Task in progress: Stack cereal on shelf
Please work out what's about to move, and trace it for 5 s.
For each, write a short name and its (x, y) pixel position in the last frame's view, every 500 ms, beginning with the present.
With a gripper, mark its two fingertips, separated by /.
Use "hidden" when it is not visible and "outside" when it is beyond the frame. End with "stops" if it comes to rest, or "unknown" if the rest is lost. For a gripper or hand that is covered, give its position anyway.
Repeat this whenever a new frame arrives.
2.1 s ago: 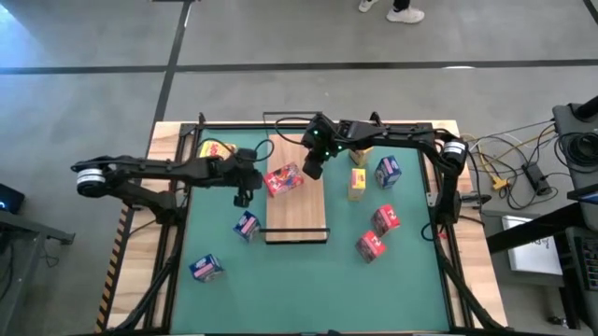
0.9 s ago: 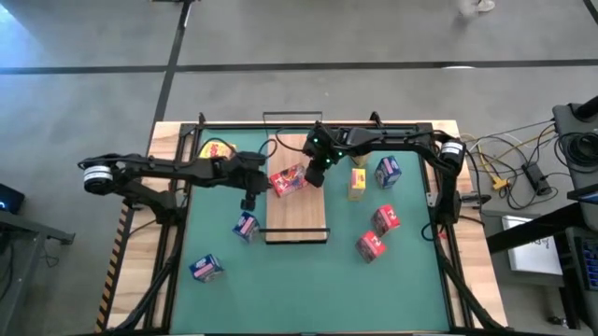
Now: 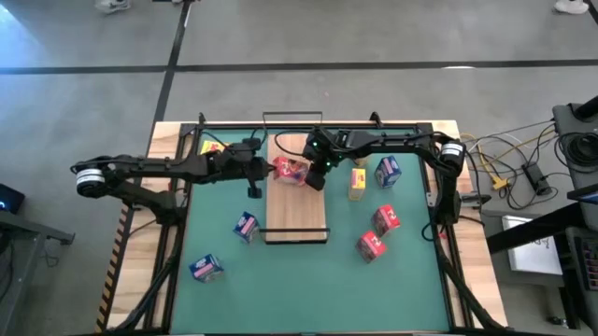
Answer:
robot's left gripper: (276, 168)/(276, 168) (283, 162)/(283, 162) (283, 165)/(283, 165) (280, 166)/(280, 166) (275, 163)/(275, 163) (257, 160)/(257, 160) (245, 165)/(245, 165) (246, 166)/(246, 166) (249, 166)/(249, 166) (263, 169)/(263, 169) (278, 167)/(278, 167)
robot's right gripper: (306, 174)/(306, 174) (303, 173)/(303, 173) (304, 170)/(304, 170) (306, 164)/(306, 164) (307, 160)/(307, 160) (290, 156)/(290, 156) (288, 174)/(288, 174) (292, 184)/(292, 184) (293, 173)/(293, 173) (298, 175)/(298, 175) (305, 178)/(305, 178)

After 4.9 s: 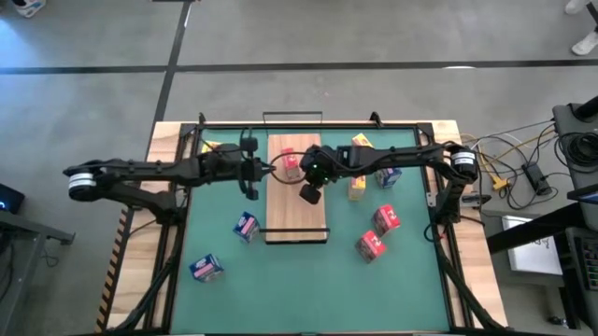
robot's left gripper: (276, 167)/(276, 167) (285, 167)/(285, 167) (283, 160)/(283, 160) (285, 161)/(285, 161) (289, 162)/(289, 162) (286, 164)/(286, 164) (285, 166)/(285, 166) (285, 168)/(285, 168) (289, 163)/(289, 163) stops
robot's right gripper: (305, 178)/(305, 178) (300, 174)/(300, 174) (300, 171)/(300, 171) (304, 172)/(304, 172) (310, 168)/(310, 168) (320, 171)/(320, 171) (325, 172)/(325, 172) (324, 172)/(324, 172) (324, 171)/(324, 171) (317, 161)/(319, 158) (301, 155)/(313, 148)

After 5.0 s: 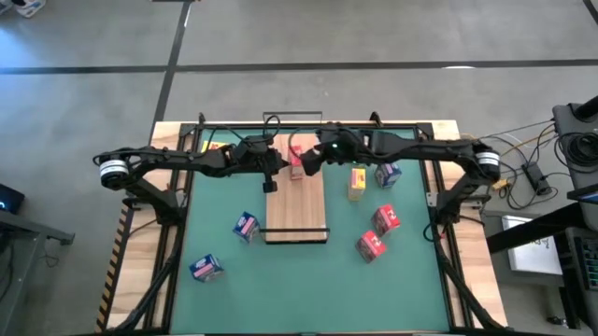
red cereal box: (296, 162) (295, 162) (296, 162) (297, 161) (302, 153) (308, 143) stops
robot's left gripper: (289, 164)/(289, 164) (288, 165)/(288, 165) (288, 164)/(288, 164) (286, 163)/(286, 163) (275, 161)/(275, 161) (264, 158)/(264, 158) stops
robot's right gripper: (301, 155)/(313, 148) (288, 158)/(302, 150) (288, 160)/(301, 153) (291, 158)/(299, 153) (298, 145)/(305, 142) (308, 135)/(316, 135) (307, 136)/(316, 136) (303, 136)/(318, 135) (304, 132)/(321, 131) (325, 137)/(335, 136) (328, 144)/(328, 144)

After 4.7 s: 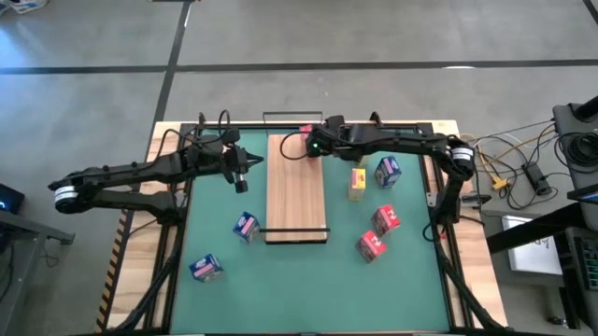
robot's left gripper: (263, 159)/(263, 159) (265, 161)/(265, 161) (267, 160)/(267, 160) (286, 153)/(286, 153) (296, 140)/(296, 140) (301, 137)/(301, 137) (301, 136)/(301, 136) (302, 136)/(302, 136) (294, 142)/(294, 142) (283, 163)/(283, 163) (248, 196)/(248, 196)
robot's right gripper: (329, 140)/(332, 139) (328, 144)/(328, 144) (326, 150)/(326, 150) (327, 141)/(327, 141) (321, 142)/(321, 142) (319, 146)/(319, 146) (317, 147)/(317, 147) (317, 149)/(317, 149) (324, 147)/(324, 147) (325, 161)/(325, 161) (325, 162)/(325, 162)

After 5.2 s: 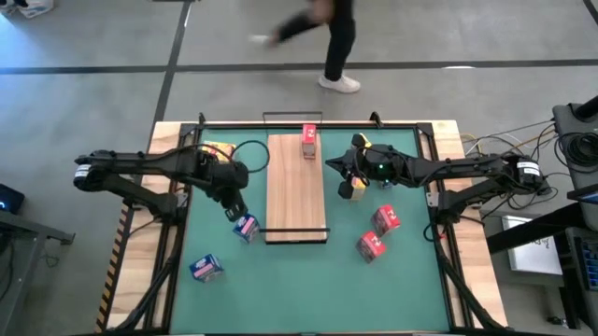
blue cereal box: (247, 227) (247, 227) (247, 227) (247, 227) (247, 227) (246, 223) (251, 204) (267, 178) (288, 183) (296, 184) (300, 185)
robot's left gripper: (238, 200)/(238, 200) (233, 212)/(243, 220) (233, 216)/(247, 230) (232, 220)/(244, 233) (234, 222)/(242, 232) (232, 223)/(238, 231) (232, 194)/(237, 204) (259, 171)/(256, 182) (283, 174)/(277, 184) (294, 178)/(288, 187) (295, 177)/(290, 186)

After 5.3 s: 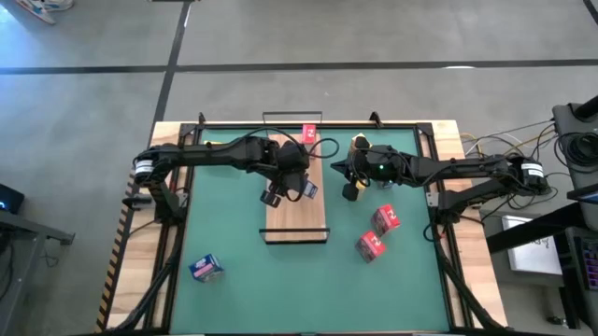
robot's left gripper: (295, 177)/(290, 187) (298, 174)/(291, 188) (288, 167)/(284, 182) (277, 173)/(276, 188) (275, 183)/(276, 191) (283, 189)/(283, 189) (284, 184)/(284, 184) (294, 183)/(294, 183) (301, 181)/(301, 181) (304, 177)/(304, 177) (303, 177)/(303, 177)
robot's right gripper: (330, 166)/(330, 166) (330, 166)/(330, 166) (330, 166)/(330, 166) (330, 166)/(330, 166) (326, 167)/(326, 167) (314, 169)/(314, 169) (306, 171)/(306, 171) (305, 180)/(305, 180) (314, 178)/(314, 178) stops

